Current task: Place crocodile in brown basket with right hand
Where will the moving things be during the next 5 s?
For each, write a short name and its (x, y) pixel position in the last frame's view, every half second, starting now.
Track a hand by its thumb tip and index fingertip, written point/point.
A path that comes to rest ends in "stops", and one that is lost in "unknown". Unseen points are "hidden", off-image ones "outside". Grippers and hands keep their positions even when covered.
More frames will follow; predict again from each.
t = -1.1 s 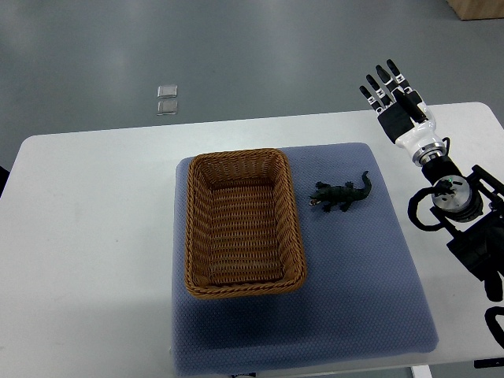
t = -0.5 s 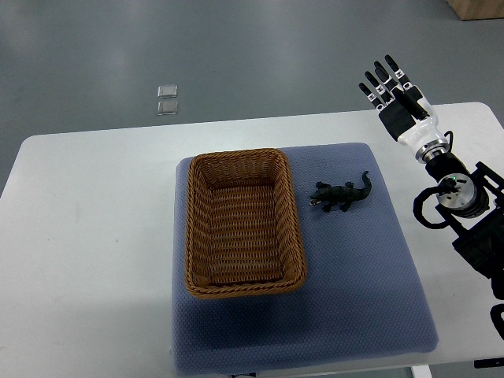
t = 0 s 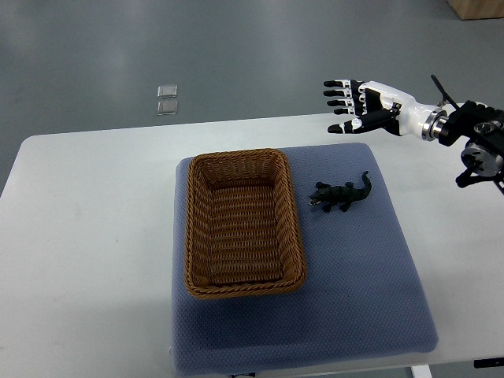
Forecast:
dark green toy crocodile: (341, 194) (341, 194) (341, 194) (341, 194) (341, 194) (341, 194) (342, 196) (344, 170) (326, 144) (260, 160) (224, 196)
white and black robot hand: (329, 129)/(324, 83) (358, 172)/(324, 130) (364, 191)/(326, 154) (356, 203)/(320, 164) (354, 214)/(321, 173) (351, 213)/(322, 183) (348, 204)/(328, 191) (352, 177)/(331, 163) (337, 148)/(312, 135) (273, 162)/(244, 150) (236, 199)/(210, 186)

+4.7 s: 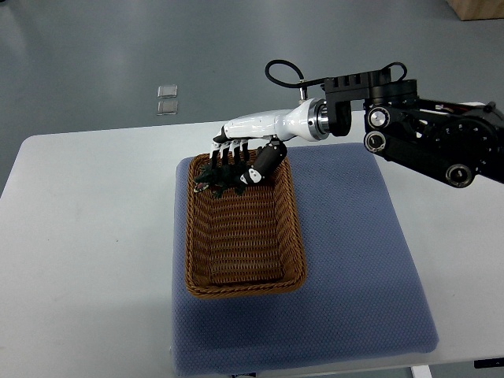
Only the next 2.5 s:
dark green toy crocodile: (228, 178) (221, 208) (232, 221) (238, 229) stops
white and black robot hand: (242, 180)/(213, 167) (233, 212)/(208, 197) (244, 223)/(206, 195) (244, 182)/(210, 135) (287, 93)/(276, 39) (370, 68)/(363, 30)

